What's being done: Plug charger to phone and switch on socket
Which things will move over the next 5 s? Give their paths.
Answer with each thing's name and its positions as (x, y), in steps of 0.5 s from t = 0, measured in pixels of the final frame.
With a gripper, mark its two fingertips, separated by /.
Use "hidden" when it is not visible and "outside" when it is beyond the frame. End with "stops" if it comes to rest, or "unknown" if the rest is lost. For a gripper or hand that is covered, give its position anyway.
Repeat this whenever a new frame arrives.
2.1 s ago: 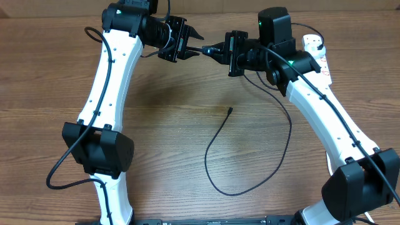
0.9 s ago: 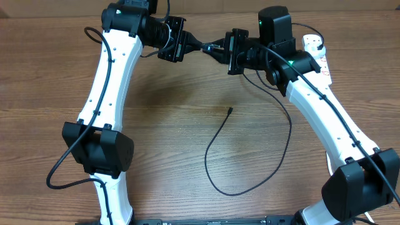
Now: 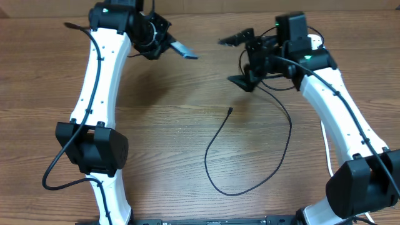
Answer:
blue-screen smartphone: (177, 47) (173, 52) (173, 62) (183, 66) (184, 67) (182, 65) (181, 63) stops
robot's left gripper: (172, 43)/(172, 43) (173, 52)/(173, 52) (172, 63)/(172, 63) (185, 68)/(185, 68) (185, 68)/(185, 68) (187, 63)/(187, 63) (182, 63)/(182, 63) stops
robot's right gripper: (222, 46)/(230, 77) (242, 81)/(263, 103) (238, 89)/(263, 107) (236, 89)/(260, 108) (237, 96)/(260, 114) (229, 101)/(253, 118) (226, 108)/(237, 115) (228, 109)/(236, 114) (227, 113)/(234, 117) stops

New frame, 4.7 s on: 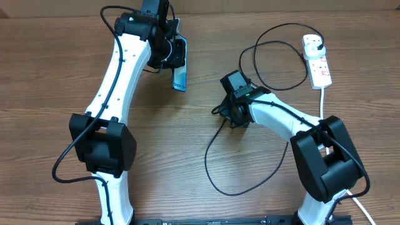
blue-screen smartphone: (179, 63) (179, 63) (179, 63) (179, 63) (179, 63) (179, 63) (179, 62) (180, 62) (182, 61) (184, 48) (186, 40)
robot's left gripper: (181, 64)/(181, 64) (181, 64)/(181, 64) (181, 63)/(181, 63) (181, 63)/(181, 63) (181, 63)/(181, 63) (181, 63)/(181, 63) (181, 63)/(181, 63) (181, 63)/(181, 63) (181, 62)/(182, 62) (192, 47)/(192, 47) (190, 37)/(190, 37)
robot's right gripper: (227, 112)/(233, 116) (227, 113)/(233, 116) (231, 116)/(236, 119) (226, 112)/(230, 113) (230, 113)/(232, 114) (226, 115)/(230, 117) (227, 115)/(229, 116) (228, 114)/(229, 115) (228, 115)/(228, 115) (231, 107)/(231, 107) (207, 106)/(207, 106)

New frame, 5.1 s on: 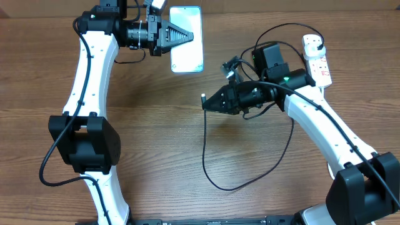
blue-screen smartphone: (186, 39) (186, 39) (196, 44) (196, 44) (196, 44) (196, 44) (196, 43) stops
robot's left gripper: (191, 37)/(191, 37) (192, 38)/(192, 38) (203, 43)/(203, 43) (203, 43)/(203, 43) (202, 43)/(202, 43) (202, 43)/(202, 43) (202, 41)/(202, 41) (200, 39)/(200, 39) stops
robot's right gripper: (205, 108)/(205, 108) (202, 106)/(202, 106) (200, 102)/(200, 102) (202, 95)/(202, 95) (201, 90)/(201, 90) (197, 91)/(197, 91) (197, 90)/(197, 90) (197, 90)/(197, 90) (201, 87)/(201, 87) (198, 89)/(198, 89) (198, 88)/(198, 88)

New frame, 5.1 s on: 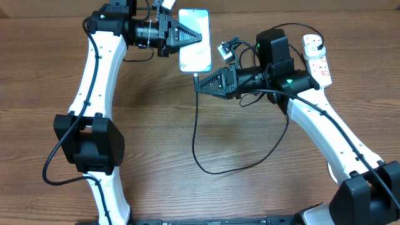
blue-screen smartphone: (194, 41) (194, 41) (194, 40) (194, 40) (194, 40) (194, 41) (194, 43) (193, 44) (192, 42) (191, 41) (198, 55)
robot's left gripper: (199, 39)/(199, 39) (199, 39)/(199, 38) (200, 38)/(200, 38) (200, 38)/(200, 38) (200, 38)/(200, 38) (200, 39)/(200, 39) (200, 42)/(200, 42) (198, 44)/(198, 44) (198, 43)/(198, 43) (197, 40)/(197, 40) (199, 55)/(199, 55)
robot's right gripper: (198, 88)/(198, 88) (197, 87)/(197, 87) (197, 86)/(197, 86) (198, 86)/(198, 86) (197, 84)/(197, 84) (197, 83)/(197, 83) (197, 84)/(197, 84) (196, 84)/(196, 84) (199, 76)/(201, 78) (199, 71)/(207, 80) (206, 72)/(217, 83)

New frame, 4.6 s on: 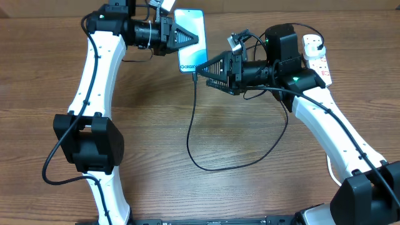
blue-screen smartphone: (191, 41) (200, 59) (209, 77) (206, 80) (207, 86) (208, 88) (207, 88) stops
black charger cable: (256, 93) (257, 98) (258, 102) stops
robot's left gripper: (194, 40)/(194, 40) (204, 62)/(204, 62) (212, 79)/(212, 79) (209, 81)/(209, 81) (211, 87)/(212, 87) (210, 89)/(213, 87) (204, 90)/(209, 87) (193, 88)/(203, 85) (179, 85)/(195, 82) (155, 50)/(183, 47) (145, 25)/(179, 25)
robot's right gripper: (200, 72)/(209, 82) (207, 73)/(218, 84) (208, 76)/(222, 88) (208, 76)/(222, 88) (208, 76)/(222, 88) (208, 76)/(222, 88) (208, 76)/(223, 88) (209, 76)/(224, 87) (213, 83)/(231, 96) (253, 72)/(282, 85) (319, 51)/(346, 69)

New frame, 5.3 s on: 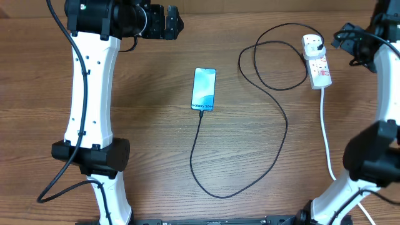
robot's right gripper: (338, 43)/(366, 61) (339, 48)/(366, 62) (327, 56)/(353, 69) (326, 57)/(351, 70) (330, 58)/(355, 73) (329, 57)/(352, 72) (326, 59)/(350, 74) (326, 59)/(348, 74) (325, 59)/(346, 76) stops

